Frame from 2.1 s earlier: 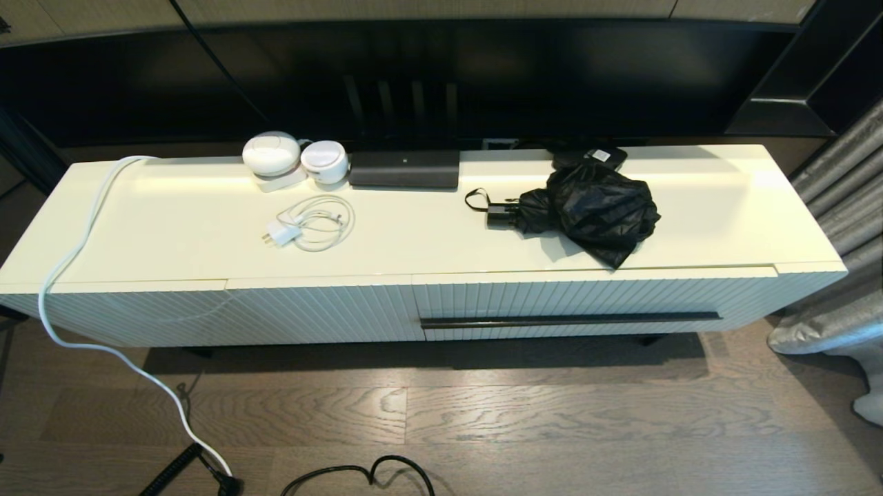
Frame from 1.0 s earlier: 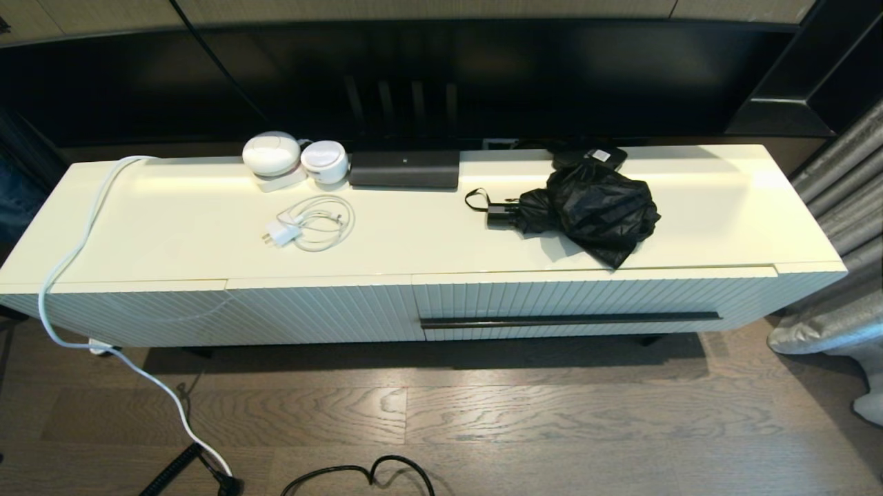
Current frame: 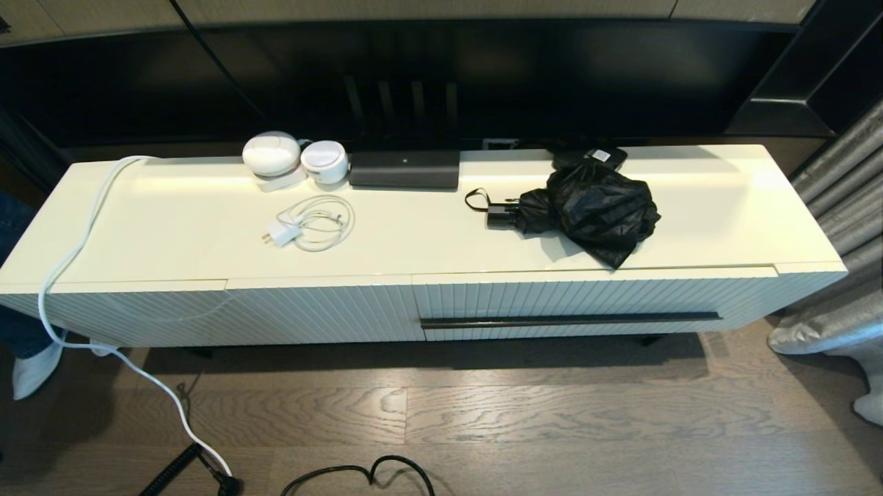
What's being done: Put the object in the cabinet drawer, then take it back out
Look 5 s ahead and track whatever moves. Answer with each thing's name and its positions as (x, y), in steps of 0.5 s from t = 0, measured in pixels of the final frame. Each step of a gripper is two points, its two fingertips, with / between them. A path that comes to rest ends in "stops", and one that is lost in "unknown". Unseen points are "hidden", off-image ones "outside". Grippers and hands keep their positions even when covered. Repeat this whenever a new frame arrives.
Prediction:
robot's right gripper: outside outside (806, 335)/(808, 333) (718, 325)/(719, 324) (645, 312)/(646, 309) (611, 377)/(624, 332) (619, 416)/(625, 349) (621, 417)/(622, 345) (623, 417)/(619, 342) (603, 414)/(600, 345) (591, 413)/(589, 347)

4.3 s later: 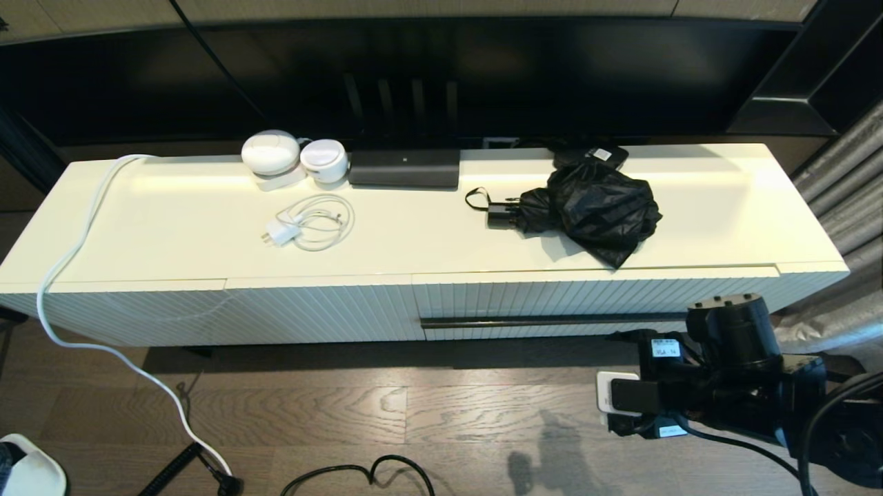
robot's right gripper: (613, 414)/(611, 342) (595, 415)/(591, 348) (585, 408)/(584, 344) (573, 402)/(575, 341) (563, 394)/(566, 336) (558, 383)/(562, 327) (552, 372)/(557, 319) (551, 371)/(556, 318) (551, 373)/(556, 320) (554, 381)/(558, 327) (559, 395)/(561, 340)

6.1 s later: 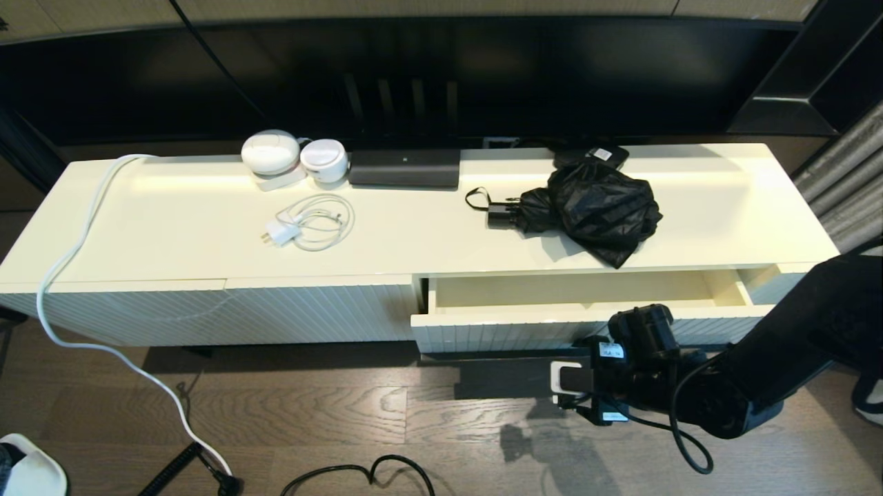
cream drawer with black handle: (588, 304) (588, 304) (588, 304) (588, 304) (588, 304) (588, 304) (588, 304) (588, 304) (589, 315) (592, 321) (595, 325)
robot's right gripper: (578, 413)/(578, 351) (617, 394)/(616, 349) (679, 366)/(679, 364) (637, 328)/(637, 326) (593, 317)/(593, 316) (588, 306)/(588, 304) (585, 307)/(585, 305) (583, 309)/(583, 307) (592, 329)/(591, 327) (595, 345)/(595, 343) (605, 362)/(604, 361)

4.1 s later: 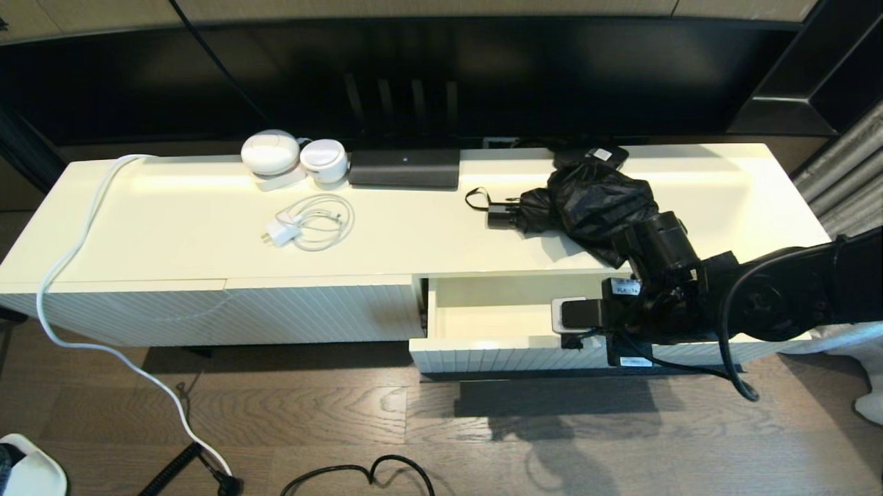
cream drawer with black handle: (589, 317) (592, 321) (595, 327) (598, 336) stops
robot's right gripper: (592, 332)/(592, 330) (596, 346)/(596, 345) (606, 366)/(606, 364) (619, 385)/(618, 384) (626, 397)/(626, 395) (626, 382)/(626, 380) (654, 362)/(654, 360) (710, 327)/(710, 314) (652, 282)/(659, 218) (606, 276)/(609, 206) (608, 256)/(608, 189)

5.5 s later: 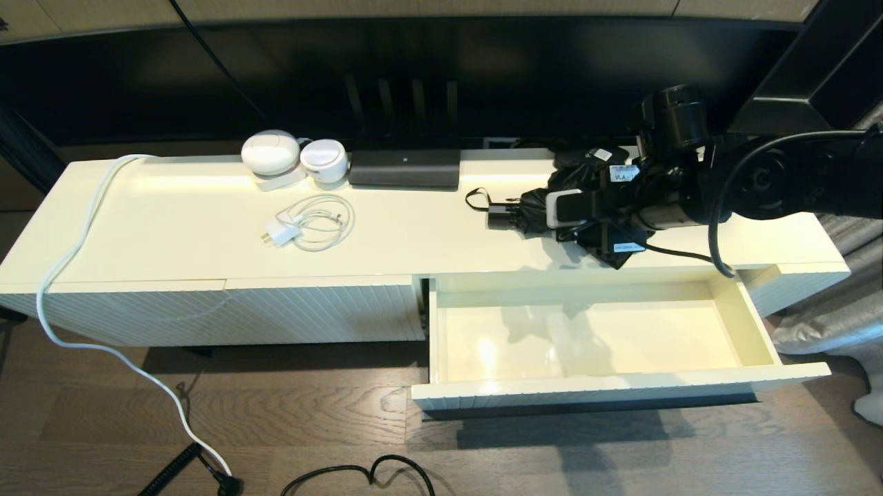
black folded umbrella: (584, 212) (584, 212) (584, 212) (583, 212) (581, 209) (585, 204) (612, 207) (649, 250) (676, 303) (635, 319) (610, 328)
robot's right gripper: (590, 251)/(589, 186) (583, 246)/(581, 183) (578, 238)/(578, 176) (574, 234)/(575, 182) (575, 221)/(575, 205) (579, 213)/(579, 198) (605, 201)/(605, 187) (667, 263)/(665, 247) (690, 316)/(689, 299) (643, 336)/(643, 321) (620, 335)/(619, 320)

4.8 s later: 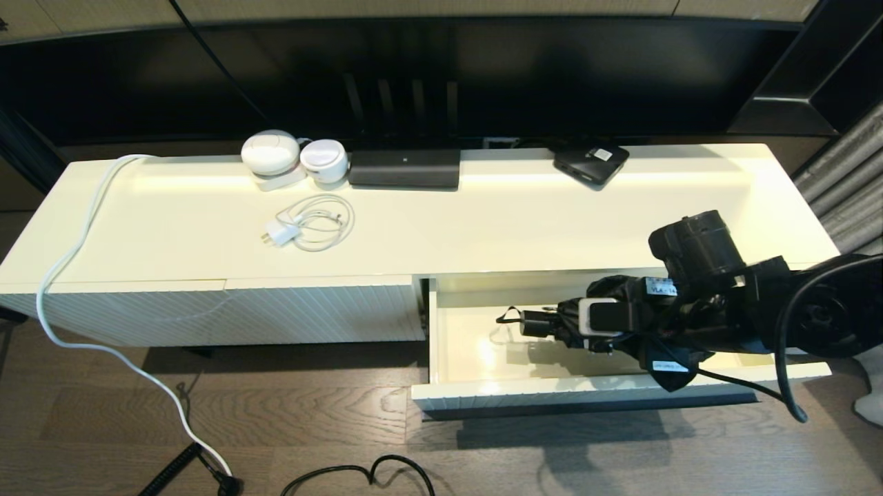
black folded umbrella: (617, 322) (600, 337) stops
robot's right gripper: (625, 335)/(625, 322) (619, 346)/(619, 308) (645, 328)/(648, 264) (722, 327)/(724, 275) (716, 402)/(716, 399) (650, 430)/(650, 428) (632, 436)/(632, 434) (629, 440)/(629, 438) (622, 428)/(623, 426) (612, 416)/(612, 414) (603, 406)/(603, 404)

